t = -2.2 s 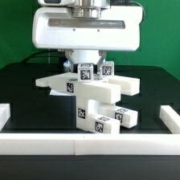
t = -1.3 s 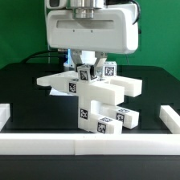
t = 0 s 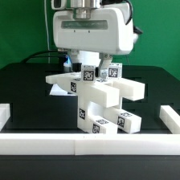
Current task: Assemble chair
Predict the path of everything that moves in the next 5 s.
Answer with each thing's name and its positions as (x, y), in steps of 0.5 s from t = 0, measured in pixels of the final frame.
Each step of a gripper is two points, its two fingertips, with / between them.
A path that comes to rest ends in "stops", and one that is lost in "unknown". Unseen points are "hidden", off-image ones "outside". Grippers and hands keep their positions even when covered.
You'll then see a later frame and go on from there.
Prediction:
gripper: (79, 72)/(98, 76) (73, 72)/(102, 75) (71, 73)/(103, 75) (78, 74)/(95, 74) (80, 74)/(94, 75) (83, 74)/(92, 76) (85, 74)/(90, 76) (84, 73)/(92, 77) (80, 73)/(101, 77) (76, 74)/(104, 77) (73, 74)/(105, 76)

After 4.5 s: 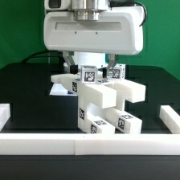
white toy chair: (98, 99) (98, 99) (97, 99) (97, 99) (97, 99) (101, 102) stops
white tagged cube nut: (89, 75) (89, 75) (88, 75) (86, 75) stops
gripper: (76, 74)/(104, 77) (73, 74)/(105, 76) (74, 75)/(100, 76) (80, 75)/(94, 76) (82, 75)/(93, 76) (84, 76)/(89, 78) (83, 75)/(91, 79) (79, 75)/(99, 79) (75, 75)/(103, 79) (71, 76)/(103, 78) (69, 76)/(101, 78)

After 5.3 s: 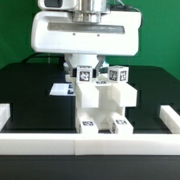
gripper: (74, 77)/(94, 77) (77, 77)/(91, 78) (78, 77)/(90, 78) (79, 77)/(89, 79) (81, 76)/(88, 79) (81, 76)/(89, 80) (77, 75)/(95, 80) (71, 76)/(99, 80) (67, 76)/(99, 79) (65, 77)/(97, 78) (72, 77)/(89, 78)

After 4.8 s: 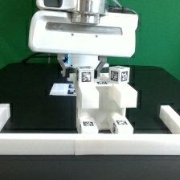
white tagged cube nut: (85, 75) (81, 75) (80, 75) (81, 75) (82, 75) (83, 75) stops
white tagged cube nut: (119, 75) (116, 75) (116, 75) (117, 76) (117, 76) (118, 76) stops
gripper: (66, 77)/(95, 78) (74, 77)/(87, 78) (75, 77)/(87, 78) (76, 77)/(86, 79) (78, 77)/(85, 79) (81, 77)/(85, 79) (81, 76)/(85, 81) (75, 76)/(92, 82) (71, 77)/(97, 81) (68, 77)/(98, 81) (65, 78)/(98, 80)

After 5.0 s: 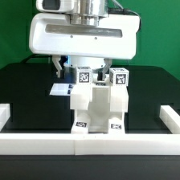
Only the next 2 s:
white toy chair: (100, 104) (97, 104) (97, 104) (101, 103) (103, 102)
white tagged cube nut: (83, 76) (81, 75) (81, 75) (85, 74) (87, 73)
gripper: (65, 78)/(98, 80) (74, 79)/(88, 79) (75, 78)/(88, 80) (80, 77)/(91, 79) (87, 76)/(97, 78)

